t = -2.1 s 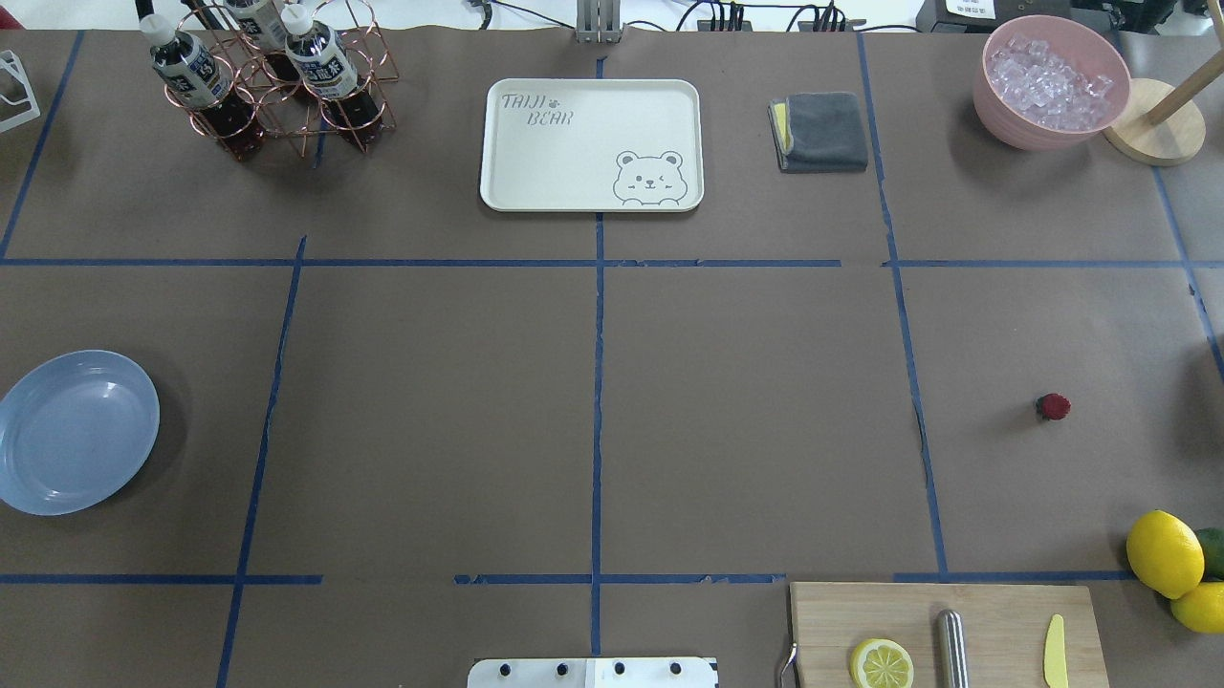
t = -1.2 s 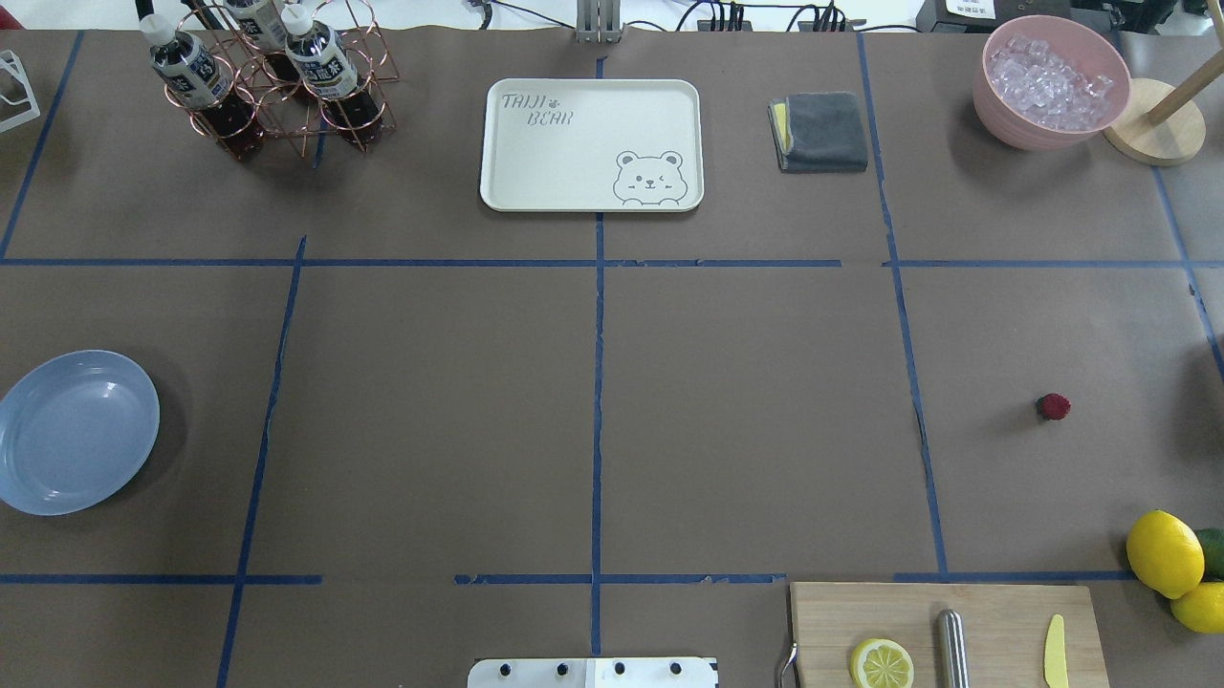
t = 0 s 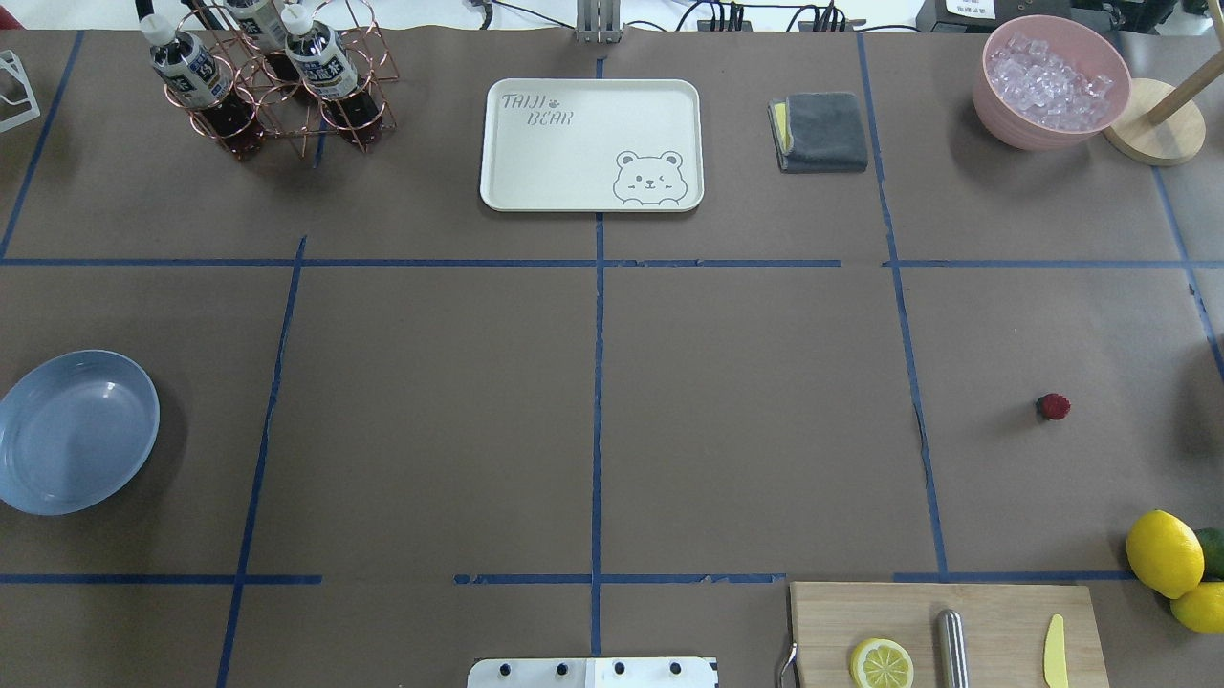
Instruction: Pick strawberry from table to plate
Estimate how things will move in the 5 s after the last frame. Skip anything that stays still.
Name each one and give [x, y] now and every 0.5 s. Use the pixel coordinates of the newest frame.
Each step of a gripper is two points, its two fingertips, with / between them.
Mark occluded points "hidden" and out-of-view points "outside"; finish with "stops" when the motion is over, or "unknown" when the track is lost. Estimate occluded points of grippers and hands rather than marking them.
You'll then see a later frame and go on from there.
blue plate: [75, 432] [75, 432] [75, 432] [77, 430] [85, 427] [124, 369] [292, 263] [499, 331] [587, 394] [593, 403] [593, 403]
robot's left gripper: outside outside/[25, 433] outside/[19, 439] outside/[17, 445] [11, 442]/[14, 442] [32, 406]/[35, 406] [201, 280]/[204, 279] [444, 375]/[447, 373] [514, 443]/[518, 441] [486, 427]/[534, 404] [400, 333]/[470, 306]
robot's right gripper: outside outside outside outside outside outside outside outside [1219, 199]/outside [1146, 227]/[1221, 235] [1057, 313]/[1128, 317]

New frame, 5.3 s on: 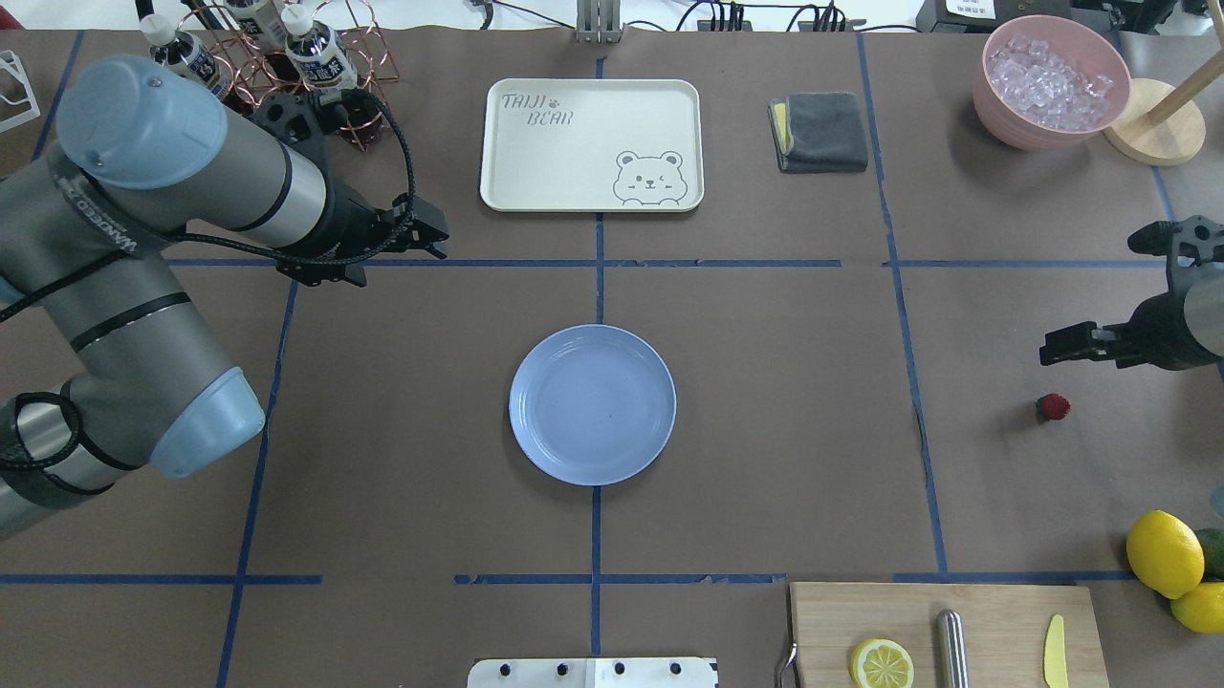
red strawberry: [1052, 407] [1052, 407] [1052, 407] [1052, 407] [1048, 404] [1027, 390] [965, 350] [799, 333] [657, 339] [600, 369] [584, 385]
robot's left gripper: [368, 297]/[440, 273] [357, 284]/[430, 261] [354, 281]/[427, 258] [354, 280]/[426, 258] [354, 280]/[426, 257] [342, 266]/[415, 243] [249, 216]/[327, 207] [65, 191]/[149, 205] outside outside outside
robot's right gripper: [1044, 357]/[1114, 360] [1032, 401]/[1100, 401] [1025, 402]/[1069, 401] [1030, 404]/[1066, 403] [1033, 405]/[1068, 405] [1024, 398]/[1047, 397] [949, 348]/[972, 348] [767, 310]/[792, 311] [636, 334]/[661, 334] [585, 368]/[610, 366] [576, 383]/[601, 382]

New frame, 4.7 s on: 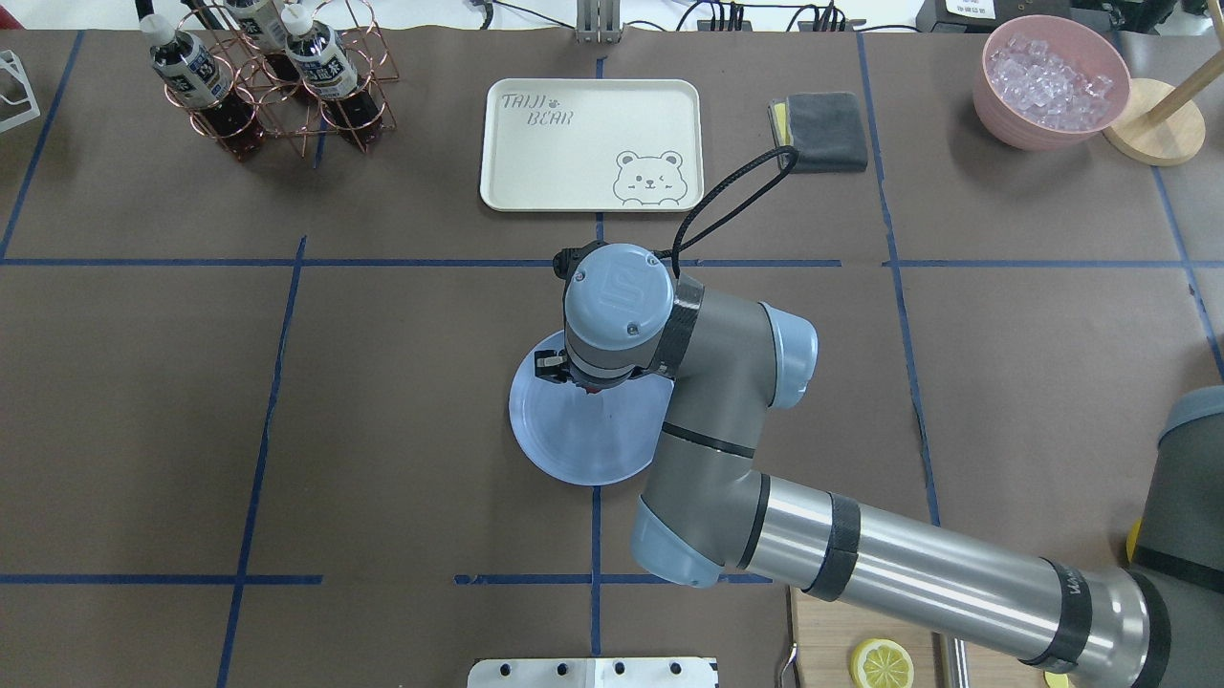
robot's right gripper: [581, 378]/[605, 377] [571, 383]/[597, 382] [559, 359]/[631, 360] [741, 267]/[817, 258] [1001, 221]/[1075, 202] outside outside stops

